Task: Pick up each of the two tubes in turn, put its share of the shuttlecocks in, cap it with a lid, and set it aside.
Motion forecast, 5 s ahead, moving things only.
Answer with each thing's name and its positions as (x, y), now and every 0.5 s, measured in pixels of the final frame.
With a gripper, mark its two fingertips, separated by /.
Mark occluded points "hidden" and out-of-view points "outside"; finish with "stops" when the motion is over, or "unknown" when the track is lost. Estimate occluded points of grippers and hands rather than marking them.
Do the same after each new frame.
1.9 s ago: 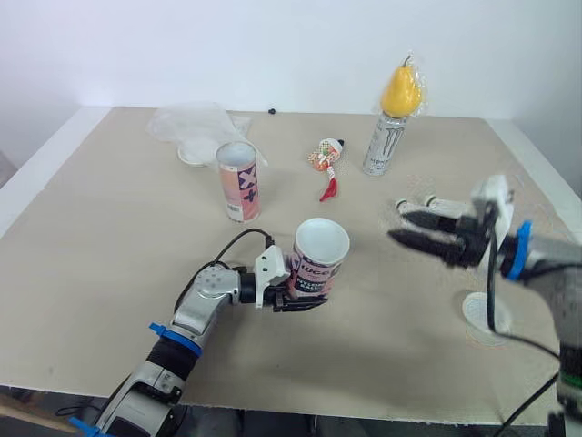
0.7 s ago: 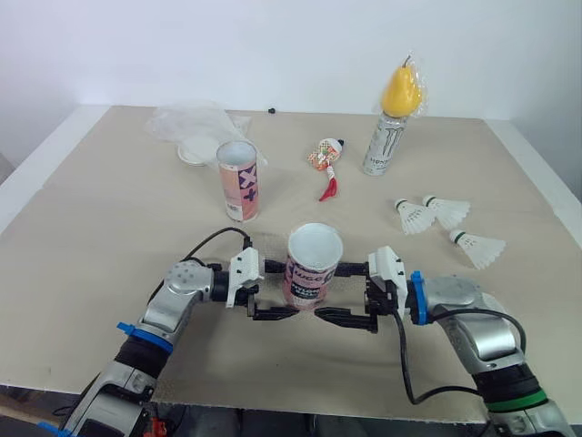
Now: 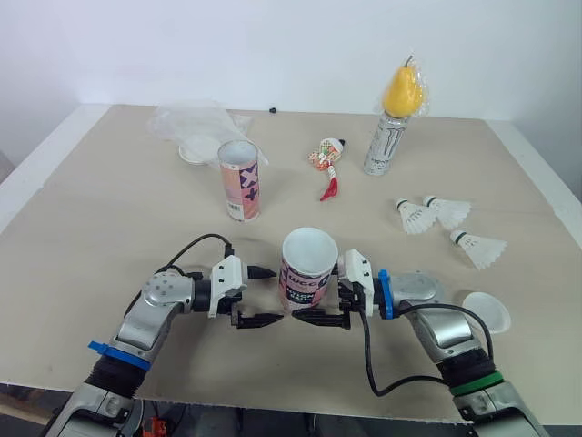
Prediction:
pink tube with white cap: (306, 270) (300, 266) (297, 261) (339, 244) (451, 247) (577, 256) (575, 257) (567, 263) (567, 268) (567, 272) (567, 273)
left gripper: (277, 274)/(284, 316) (274, 272)/(283, 313) (272, 271)/(281, 313) (285, 273)/(291, 318) (304, 274)/(308, 323) (323, 276)/(326, 328) (322, 275)/(326, 326) (325, 270)/(330, 321) (309, 255)/(321, 299) (294, 240)/(313, 278) (248, 220)/(278, 243)
right gripper: (299, 271)/(291, 313) (286, 268)/(275, 306) (281, 264)/(271, 299) (319, 245)/(298, 277) (434, 241)/(406, 267) (566, 242)/(533, 261) (555, 245)/(522, 262) (571, 255)/(535, 277) (489, 247)/(460, 277) (407, 239)/(386, 278) (366, 224)/(350, 261)

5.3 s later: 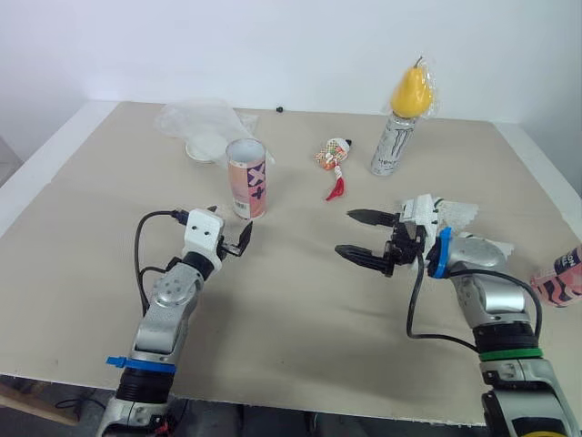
open pink tube with X pattern: (246, 178) (246, 178) (246, 177) (245, 175) (246, 175) (266, 205) (286, 236) (300, 252) (310, 260) stops
left gripper: (216, 207)/(253, 220) (219, 196)/(250, 208) (229, 193)/(263, 208) (232, 189)/(265, 203) (236, 190)/(267, 203) (254, 214)/(273, 235) (272, 238)/(279, 267) (282, 253)/(283, 285) (286, 262)/(286, 293) stops
right gripper: (346, 213)/(334, 249) (349, 210)/(334, 244) (351, 209)/(335, 243) (346, 216)/(329, 250) (344, 219)/(326, 255) (352, 225)/(330, 260) (361, 232)/(335, 266) (390, 229)/(358, 251) (433, 219)/(393, 224) (425, 214)/(388, 220) (426, 202)/(390, 213)

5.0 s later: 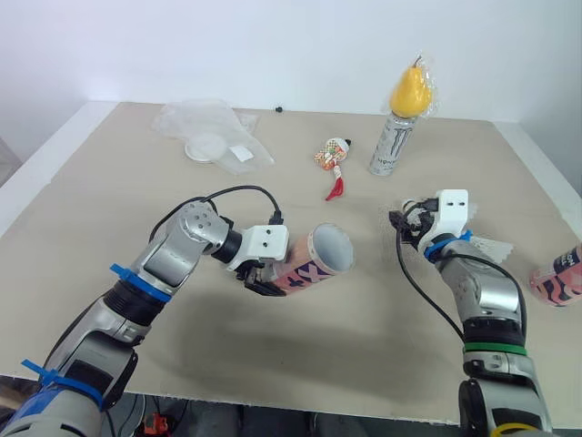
white shuttlecock: (419, 216) (411, 211) (389, 203) (350, 214) (329, 235) (321, 247) (325, 249) stops
left gripper: (286, 263)/(286, 294) (286, 263)/(286, 294) (287, 260)/(290, 292) (288, 260)/(292, 292) (288, 261)/(292, 293) (290, 262)/(293, 294) (294, 266)/(297, 299) (298, 270)/(302, 303) stops
right gripper: (426, 202)/(390, 213) (406, 204)/(397, 211) (386, 213)/(382, 221) (355, 221)/(347, 235) (342, 227)/(346, 251) (409, 136)/(381, 194) (461, 195)/(426, 226) (514, 254)/(470, 258) (503, 258)/(464, 259) (488, 242)/(448, 245) (476, 243)/(467, 248)

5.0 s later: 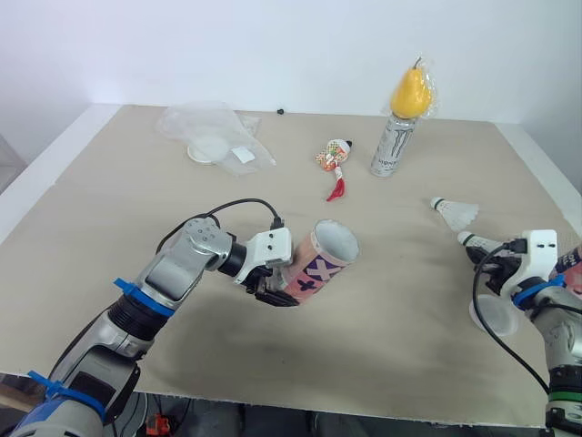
white shuttlecock: (486, 249) (495, 216) (380, 218) (350, 239) (332, 249) (330, 250) (328, 250) stops
white shuttlecock: (458, 214) (458, 214) (458, 214) hidden (458, 214) (458, 214) (458, 214) (457, 211) (456, 207) (454, 202) (409, 207)
right gripper: (476, 243)/(467, 248) (476, 218)/(467, 222) (373, 229)/(367, 239) (360, 222)/(361, 254) (416, 187)/(395, 217) (475, 199)/(437, 209) (475, 217)/(437, 220) (462, 211)/(431, 215) (455, 205)/(434, 209) (448, 199)/(438, 203) (406, 210)/(400, 217)

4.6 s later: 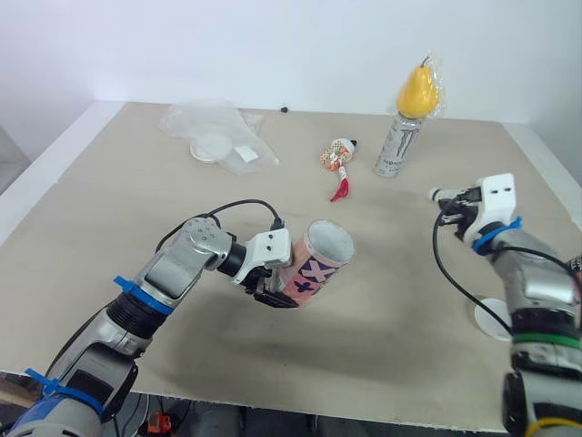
pink tube with white cap: (567, 273) (567, 273) (567, 273) (567, 273) (567, 273) hidden (567, 273) hidden (577, 284) stops
open pink tube with X pattern: (314, 263) (313, 262) (313, 260) (313, 261) (312, 261) (312, 261) (311, 261) (311, 261) (316, 261) (322, 262) (326, 265)
white shuttlecock: (454, 201) (398, 209) (348, 221) (325, 244) (325, 246) (322, 250) hidden (321, 250) (323, 249) (326, 249) (330, 251)
left gripper: (295, 271)/(299, 305) (295, 271)/(299, 304) (295, 270)/(298, 303) (294, 270)/(298, 303) (294, 269)/(295, 302) (294, 269)/(295, 302) (293, 269)/(294, 303) (293, 269)/(294, 303) (304, 266)/(308, 301) (319, 266)/(325, 302) (327, 269)/(333, 305)
right gripper: (447, 198)/(438, 202) (396, 213)/(390, 221) (353, 220)/(350, 242) (342, 196)/(348, 258) (346, 198)/(349, 229) (312, 252)/(316, 257) (296, 262)/(299, 267) (307, 238)/(310, 243) (345, 204)/(346, 209) (383, 217)/(381, 222) (418, 259)/(404, 271)

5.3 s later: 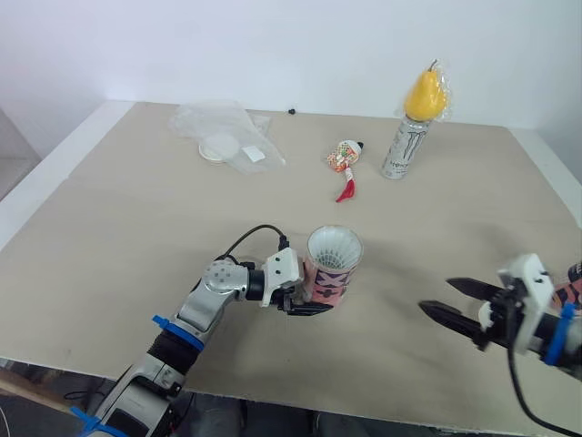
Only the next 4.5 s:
round white plastic lid: (505, 324) (505, 324) (505, 324) (495, 319) (500, 324) (502, 324) (502, 324) (502, 324) (497, 318) (491, 303)
right gripper: (446, 280)/(417, 304) (494, 305)/(473, 336) (490, 317)/(473, 350) (487, 329)/(482, 336) (468, 299)/(466, 305) (480, 312)/(473, 323) (493, 313)/(468, 342) (494, 320)/(467, 347) (486, 326)/(480, 332) (480, 310)/(475, 315)

